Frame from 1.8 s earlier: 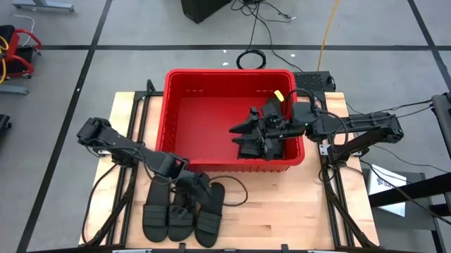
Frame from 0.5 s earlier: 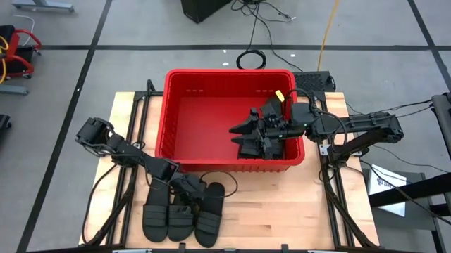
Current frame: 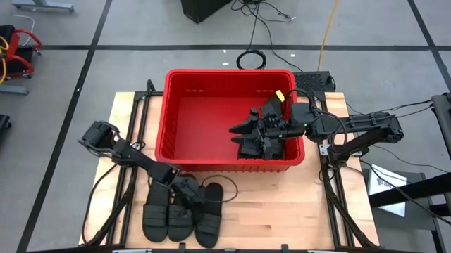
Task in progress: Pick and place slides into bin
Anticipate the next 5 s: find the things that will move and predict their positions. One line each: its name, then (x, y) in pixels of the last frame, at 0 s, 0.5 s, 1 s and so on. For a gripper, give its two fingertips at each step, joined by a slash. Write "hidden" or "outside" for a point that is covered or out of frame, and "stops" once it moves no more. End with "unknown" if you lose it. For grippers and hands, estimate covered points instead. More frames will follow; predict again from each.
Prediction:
black slide sandal: (209, 215) (208, 216) (208, 217) (205, 215) (198, 203) (192, 191) (186, 170) (181, 142) (183, 129) (193, 137) (202, 144)
left gripper: (201, 204)/(193, 212) (201, 210)/(197, 214) (199, 211)/(197, 214) (197, 209)/(195, 213) (190, 198)/(187, 202) (183, 187)/(180, 191) (177, 169)/(174, 173) (171, 145)/(169, 149) (173, 133)/(171, 137) (183, 138)/(181, 142) (193, 143)/(191, 147)
right gripper: (229, 131)/(232, 140) (228, 131)/(231, 140) (228, 130)/(231, 140) (229, 127)/(231, 136) (230, 116)/(231, 124) (231, 104)/(232, 111) (234, 93)/(234, 99) (237, 82)/(239, 87) (236, 87)/(239, 92) (229, 116)/(233, 123) (226, 136)/(230, 145)

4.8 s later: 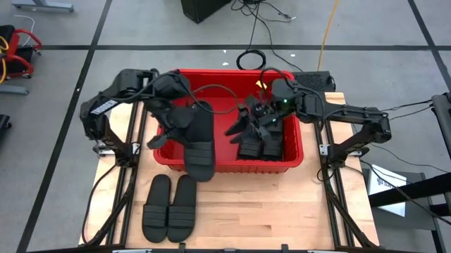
black slide sandal: (199, 141) (207, 147) (214, 153) (218, 157) (218, 159) (218, 161) (218, 158) (218, 151) (225, 129) (238, 112) (247, 109)
left gripper: (190, 141)/(187, 145) (198, 146)/(195, 150) (206, 152)/(203, 156) (211, 156)/(208, 159) (211, 157)/(208, 161) (212, 158)/(208, 162) (210, 144)/(206, 151) (206, 119)/(203, 131) (193, 103)/(191, 115) (192, 98)/(191, 110) (192, 96)/(191, 109)
right gripper: (225, 134)/(230, 142) (227, 141)/(231, 150) (229, 148)/(232, 158) (230, 153)/(232, 164) (229, 155)/(230, 165) (227, 157)/(228, 166) (227, 155)/(228, 162) (228, 150)/(228, 154) (235, 124)/(235, 129) (247, 108)/(247, 112) (254, 105)/(255, 109)

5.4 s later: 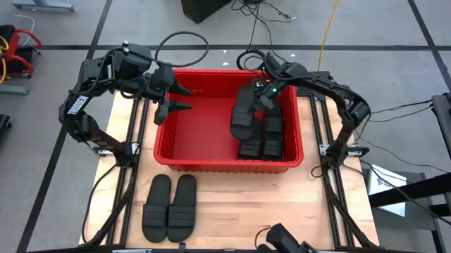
black slide sandal: (244, 112) (247, 113) (250, 113) (253, 114) stops
left gripper: (192, 95)/(192, 108) (194, 94)/(194, 107) (196, 93)/(196, 106) (198, 92)/(198, 105) (198, 92)/(198, 104) (198, 92)/(198, 104) (197, 91)/(197, 104) (190, 91)/(190, 104) (182, 90)/(182, 103) (175, 90)/(174, 103) (169, 108)/(165, 122)
right gripper: (252, 108)/(254, 110) (254, 108)/(256, 111) (256, 109)/(258, 112) (259, 110)/(261, 112) (258, 109)/(261, 113) (257, 109)/(262, 113) (256, 109)/(262, 114) (247, 100)/(251, 105) (238, 92)/(240, 97) (228, 83)/(229, 88) (221, 93)/(222, 100)

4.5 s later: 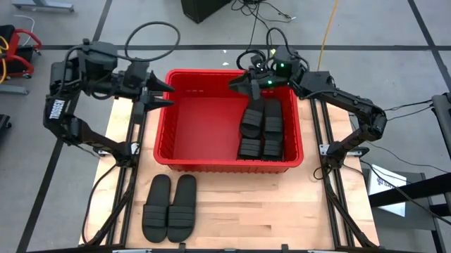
left gripper: (175, 90)/(174, 103) (169, 108)/(165, 122) (163, 126)/(156, 141) (156, 149)/(148, 162) (164, 174)/(154, 184) (174, 192)/(162, 201) (180, 198)/(168, 207) (180, 199)/(169, 207) (179, 200)/(169, 208) (179, 202)/(170, 209) (177, 207)/(172, 211)
right gripper: (228, 83)/(229, 88) (221, 93)/(222, 100) (213, 103)/(216, 112) (213, 104)/(215, 113) (212, 114)/(215, 124) (211, 123)/(216, 134) (211, 128)/(217, 139) stops

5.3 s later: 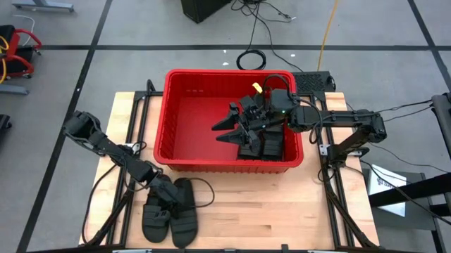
black slide sandal: (183, 213) (184, 218) (183, 219) (184, 197) (190, 165) (192, 142) (189, 109) (176, 65) (164, 19) (170, 31) (182, 59)
left gripper: (176, 209)/(173, 213) (175, 213)/(173, 216) (172, 216)/(169, 220) (171, 195)/(168, 199) (175, 164)/(173, 168) (179, 139)/(176, 143) (177, 108)/(175, 113) (166, 69)/(164, 74) (156, 27)/(154, 32) (164, 40)/(162, 44) (178, 66)/(175, 69)
right gripper: (211, 128)/(216, 138) (211, 127)/(216, 138) (212, 123)/(218, 134) (213, 116)/(217, 126) (214, 105)/(216, 115) (217, 83)/(220, 92) (221, 70)/(223, 78) stops

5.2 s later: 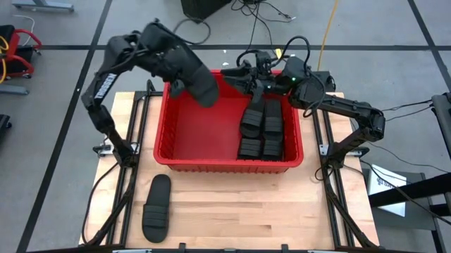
black slide sandal: (190, 72) (209, 89) (212, 112) (221, 126) (223, 130) (224, 134) (224, 139) (227, 141) stops
left gripper: (185, 79)/(183, 82) (202, 92)/(199, 95) (205, 113)/(202, 115) (214, 124)/(211, 126) (216, 128)/(213, 130) (217, 133)/(214, 135) (218, 138)/(215, 140) (221, 139)/(217, 141) (221, 138)/(216, 141) (223, 135)/(216, 142) (224, 134)/(216, 141)

